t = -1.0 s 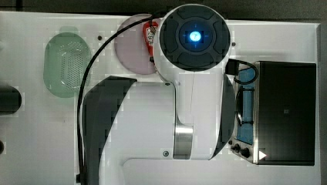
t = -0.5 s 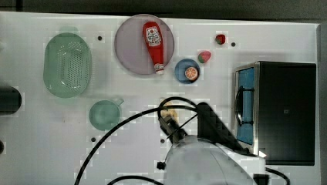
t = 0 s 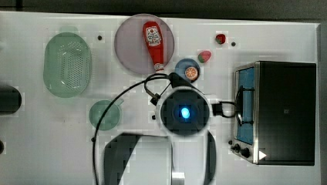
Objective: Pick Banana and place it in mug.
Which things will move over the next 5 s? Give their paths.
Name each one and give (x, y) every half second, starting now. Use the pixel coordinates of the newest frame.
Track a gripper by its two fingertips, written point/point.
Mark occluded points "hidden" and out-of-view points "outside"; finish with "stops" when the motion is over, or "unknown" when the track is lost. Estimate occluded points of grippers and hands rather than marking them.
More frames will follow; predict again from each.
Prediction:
yellow banana: hidden hidden hidden hidden hidden hidden hidden hidden (95, 132) (102, 125) hidden
robot gripper: (161, 112)/(194, 112) (162, 111)/(186, 105) (163, 113)/(182, 105) (165, 113)/(177, 108) (166, 113)/(176, 108) (172, 114)/(182, 108) (171, 125)/(183, 117) (121, 131)/(134, 124) (90, 137)/(99, 130) (96, 130)/(104, 124) (102, 120)/(111, 116)

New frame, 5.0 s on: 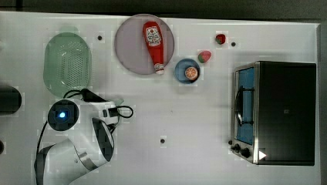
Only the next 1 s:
robot gripper: (101, 120)/(110, 116) (107, 118)/(125, 117) (112, 116)/(140, 117)

